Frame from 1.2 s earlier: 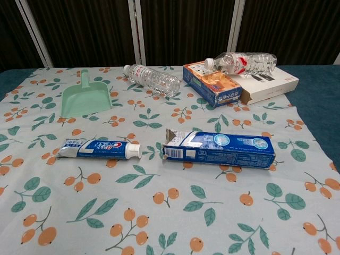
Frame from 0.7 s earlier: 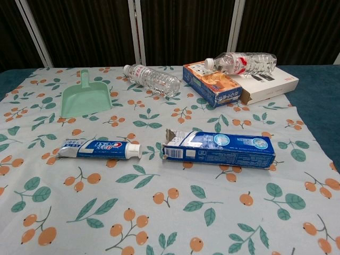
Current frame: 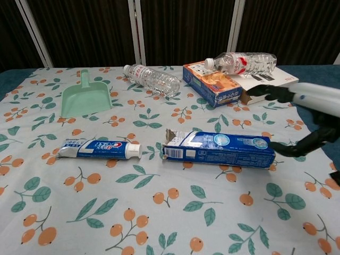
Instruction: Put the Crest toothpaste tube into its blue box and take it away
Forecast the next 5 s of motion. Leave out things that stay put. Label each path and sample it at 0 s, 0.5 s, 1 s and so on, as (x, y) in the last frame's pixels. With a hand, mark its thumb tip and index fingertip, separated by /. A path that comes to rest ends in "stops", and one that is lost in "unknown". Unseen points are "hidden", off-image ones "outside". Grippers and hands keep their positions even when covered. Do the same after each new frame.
blue toothpaste box: (218, 149) (218, 149) (219, 150) (226, 151) (249, 130) (271, 117) (277, 114) (280, 111) (282, 105) (277, 99) (280, 96)
Crest toothpaste tube: (99, 149) (99, 149) (99, 149) (99, 149) (99, 149) (99, 149) (99, 149) (100, 142) (108, 99) (131, 45) (153, 42)
left robot hand: outside outside outside outside (0, 125)/(7, 99) (46, 142)/(61, 118) (68, 152)/(83, 132) (79, 151)/(91, 133) (87, 107)/(91, 90) (105, 52)/(109, 31) (125, 46)/(131, 25)
right robot hand: (269, 145)/(247, 93) (205, 157)/(190, 111) (212, 163)/(199, 124) (216, 158)/(208, 132) (237, 136)/(228, 108) (259, 122)/(250, 93) (265, 118)/(256, 89) (268, 115)/(259, 86) (272, 108)/(264, 77) (269, 103)/(262, 70) (271, 100)/(264, 65)

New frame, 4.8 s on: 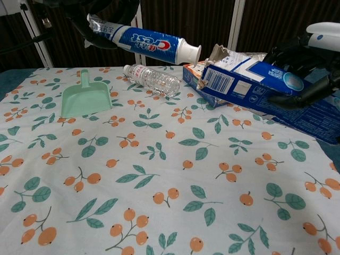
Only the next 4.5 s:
blue toothpaste box: (277, 95) (284, 97) (290, 91) (301, 67) (318, 36) (334, 21) hidden hidden (324, 74) (302, 146)
Crest toothpaste tube: (143, 42) (167, 43) (183, 51) (223, 27) hidden hidden hidden hidden hidden hidden
left robot hand: (116, 47)/(122, 26) (138, 46)/(144, 24) (154, 49)/(161, 30) (192, 22)/(201, 3) outside outside outside outside outside outside
right robot hand: (268, 99)/(262, 65) (275, 101)/(268, 65) (280, 95)/(274, 59) (293, 67)/(297, 31) (305, 43)/(321, 11) outside outside outside outside (290, 143)/(288, 112)

